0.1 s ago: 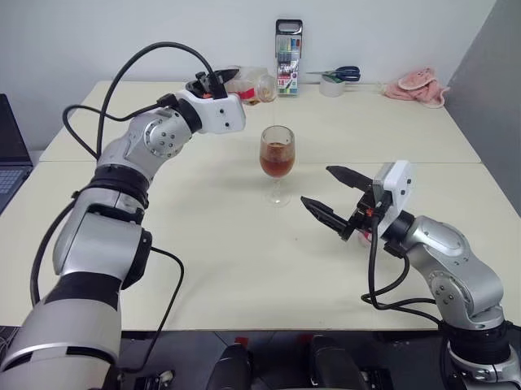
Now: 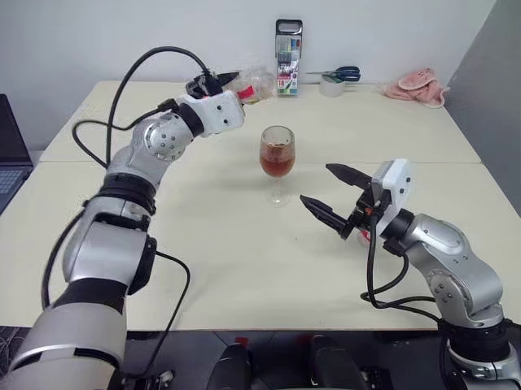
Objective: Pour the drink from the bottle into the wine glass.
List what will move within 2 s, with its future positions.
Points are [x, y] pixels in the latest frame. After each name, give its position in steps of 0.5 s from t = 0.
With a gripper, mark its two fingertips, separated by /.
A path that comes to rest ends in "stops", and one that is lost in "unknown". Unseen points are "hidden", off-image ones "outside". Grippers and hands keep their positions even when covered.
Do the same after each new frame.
clear plastic bottle with red label: [240, 86] [190, 134] [161, 169] [162, 177] [161, 177]
left gripper: [239, 72]/[234, 101] [178, 131]/[196, 141] [144, 172]/[177, 172] [148, 186]/[184, 192] [148, 195]/[182, 205]
right gripper: [300, 195]/[326, 165] [275, 208]/[295, 174] [258, 215]/[275, 179] [265, 221]/[284, 188] [279, 229]/[301, 201]

